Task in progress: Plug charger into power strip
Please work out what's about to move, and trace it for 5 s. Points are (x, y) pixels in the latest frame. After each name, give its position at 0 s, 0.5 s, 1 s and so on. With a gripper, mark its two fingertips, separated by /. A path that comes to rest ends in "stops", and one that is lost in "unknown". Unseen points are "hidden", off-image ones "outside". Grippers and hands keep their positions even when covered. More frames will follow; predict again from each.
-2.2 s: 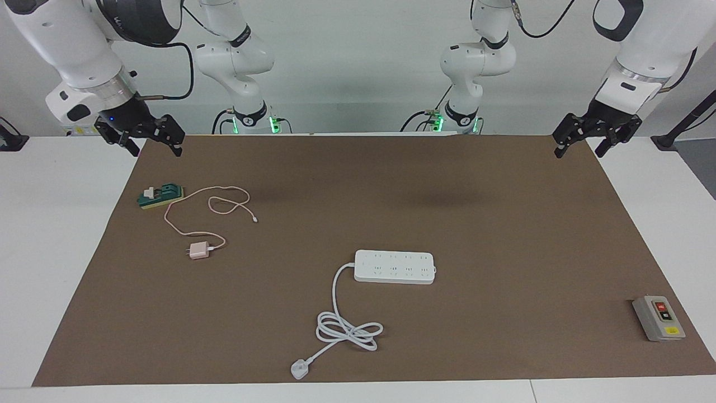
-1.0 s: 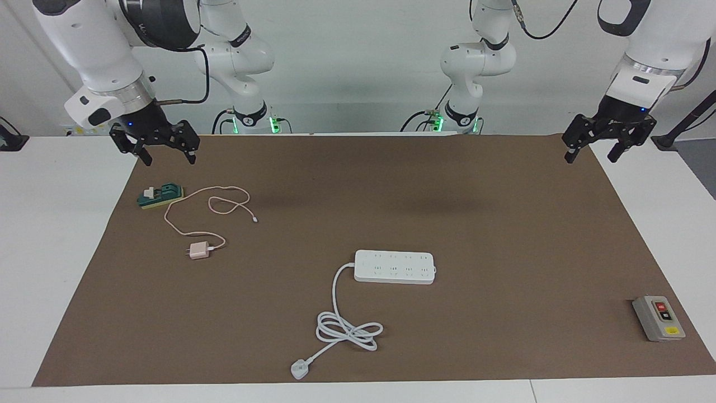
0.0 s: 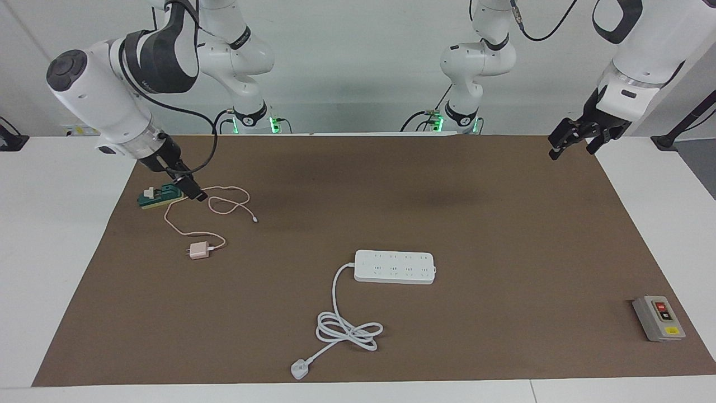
robot's left gripper: (555, 156)/(590, 150) (547, 157)/(577, 146) (496, 171)/(524, 162) (479, 176)/(501, 169) (453, 183)/(476, 185) (442, 189)/(458, 207) (440, 197)/(445, 220) (428, 198)/(427, 221) (401, 185)/(397, 208) (402, 167)/(399, 189) (401, 164)/(399, 185)
robot's right gripper: (189, 175)/(204, 197) (200, 194)/(198, 223) (203, 211)/(203, 240) (198, 232)/(198, 260) (198, 234)/(200, 262) (197, 237)/(202, 263) (196, 235)/(200, 261) (194, 236)/(197, 261) (192, 236)/(196, 261) (193, 236)/(196, 260) (199, 244)/(200, 257)

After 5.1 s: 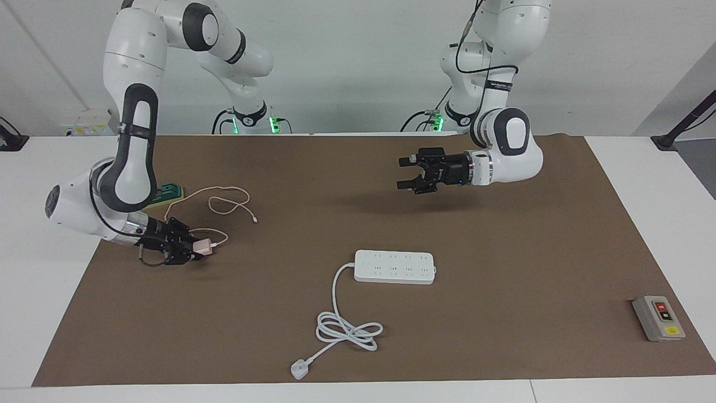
pink charger with cable: (201, 247) (227, 248) (282, 230) (347, 202) (371, 190) (370, 191) (376, 188) stops
robot's left gripper: (401, 164)/(399, 185) (400, 159)/(396, 182) (400, 157)/(396, 180) (399, 165)/(395, 187) (399, 168)/(395, 190) (400, 174)/(397, 196) (388, 177)/(388, 200) (385, 179)/(386, 201) (384, 181)/(385, 203) (383, 183)/(385, 205) (379, 185)/(382, 205)
robot's right gripper: (200, 245)/(201, 257) (220, 245)/(219, 261) (277, 227)/(276, 243) (346, 197)/(347, 213) (367, 186)/(369, 200) (365, 187)/(367, 201) (373, 184)/(374, 198) stops

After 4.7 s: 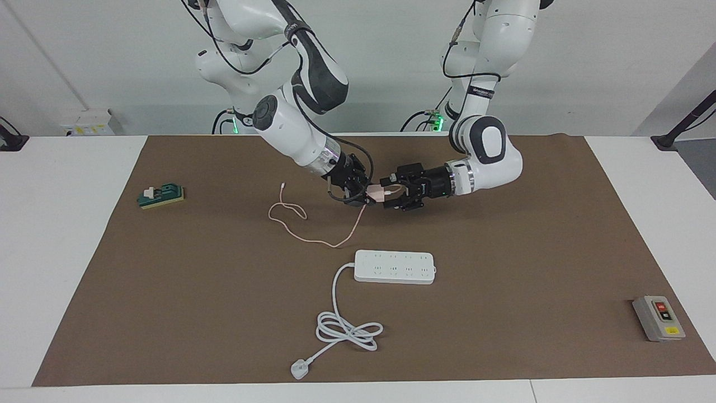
pink charger with cable: (376, 194) (377, 194) (377, 194) (377, 194) (382, 194) (418, 200) (479, 185) (524, 167) (539, 171) (556, 172) (550, 172)
robot's left gripper: (383, 185)/(385, 205) (378, 186)/(381, 205) (376, 195)/(377, 202) (376, 195)/(377, 202) (379, 195)/(380, 202) (418, 202)/(420, 210) (489, 196)/(494, 201) (527, 167)/(534, 166) (543, 177)/(551, 175) (563, 178)/(568, 172) (553, 178)/(554, 170)
robot's right gripper: (372, 189)/(373, 203) (374, 188)/(375, 202) (373, 189)/(374, 203) (373, 189)/(374, 203) (364, 184)/(366, 211) (327, 193)/(336, 218) (261, 181)/(277, 201) (216, 162)/(242, 174) (214, 163)/(243, 171) (195, 174)/(231, 175) (183, 170)/(220, 171)

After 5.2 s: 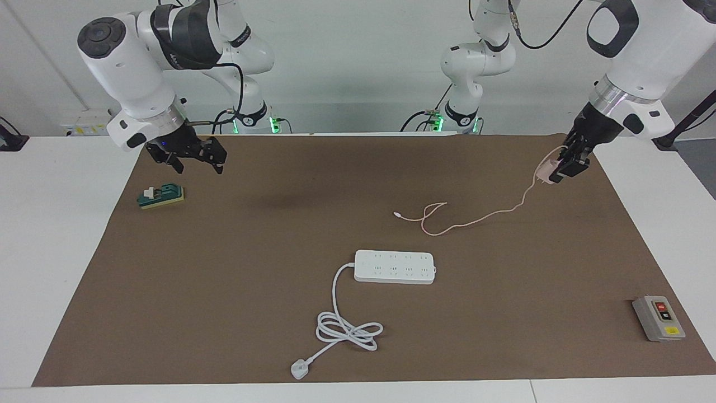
pink charger with cable: (548, 171) (538, 180) (498, 207) (511, 193) (542, 184) (607, 193) (605, 219) (541, 236) (476, 242) (437, 246) (428, 249)
robot's left gripper: (555, 179)/(556, 170) (557, 178)/(556, 169) (508, 214)/(507, 204) (502, 195)/(506, 185) (551, 186)/(555, 175) (622, 198)/(619, 187) (622, 222)/(613, 213) (555, 243)/(547, 235) (475, 246)/(473, 238) (446, 251)/(446, 242) (432, 259)/(432, 249)
robot's right gripper: (183, 170)/(219, 171) (177, 169)/(214, 170) (166, 166)/(204, 166) (160, 163)/(198, 163) (156, 160)/(194, 160) stops

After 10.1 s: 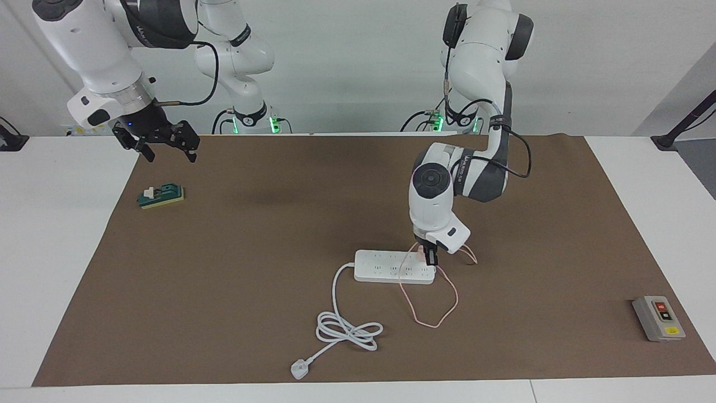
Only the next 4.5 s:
robot's left gripper: (430, 259)/(429, 249) (429, 260)/(428, 250) (426, 262)/(425, 247) (441, 254)/(438, 224) (480, 225)/(486, 194) (550, 184)/(571, 161) (588, 160)/(624, 151) (579, 147)/(614, 140) (579, 142)/(613, 134) (571, 139)/(606, 133)

